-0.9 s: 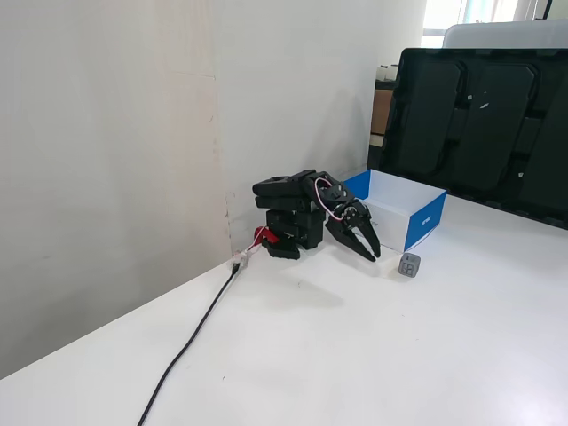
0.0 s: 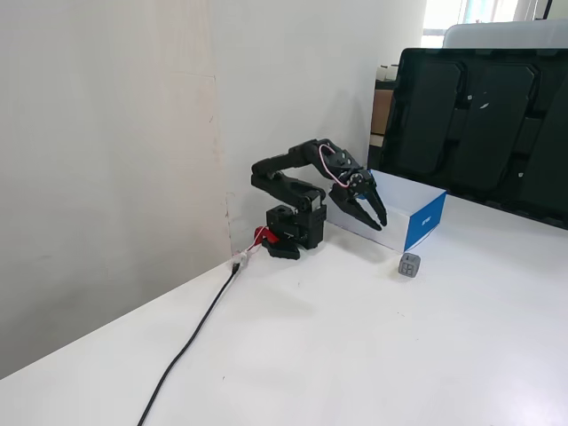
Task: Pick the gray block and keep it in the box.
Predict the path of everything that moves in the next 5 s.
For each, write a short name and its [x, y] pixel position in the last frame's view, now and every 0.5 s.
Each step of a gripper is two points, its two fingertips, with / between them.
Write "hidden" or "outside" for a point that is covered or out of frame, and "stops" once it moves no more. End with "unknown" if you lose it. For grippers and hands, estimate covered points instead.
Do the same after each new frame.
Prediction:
gray block: [409, 265] [409, 265] [409, 265] [409, 265] [405, 253] [405, 172] hidden hidden hidden hidden hidden
black robot gripper: [380, 230]/[385, 225] [385, 241]/[398, 238] [389, 251]/[411, 251] [394, 262]/[424, 264] [395, 250]/[416, 253] [398, 178]/[412, 167] [391, 201]/[403, 193] [384, 224]/[393, 218] [377, 247]/[384, 244] [377, 252]/[383, 248] [371, 260]/[376, 256]

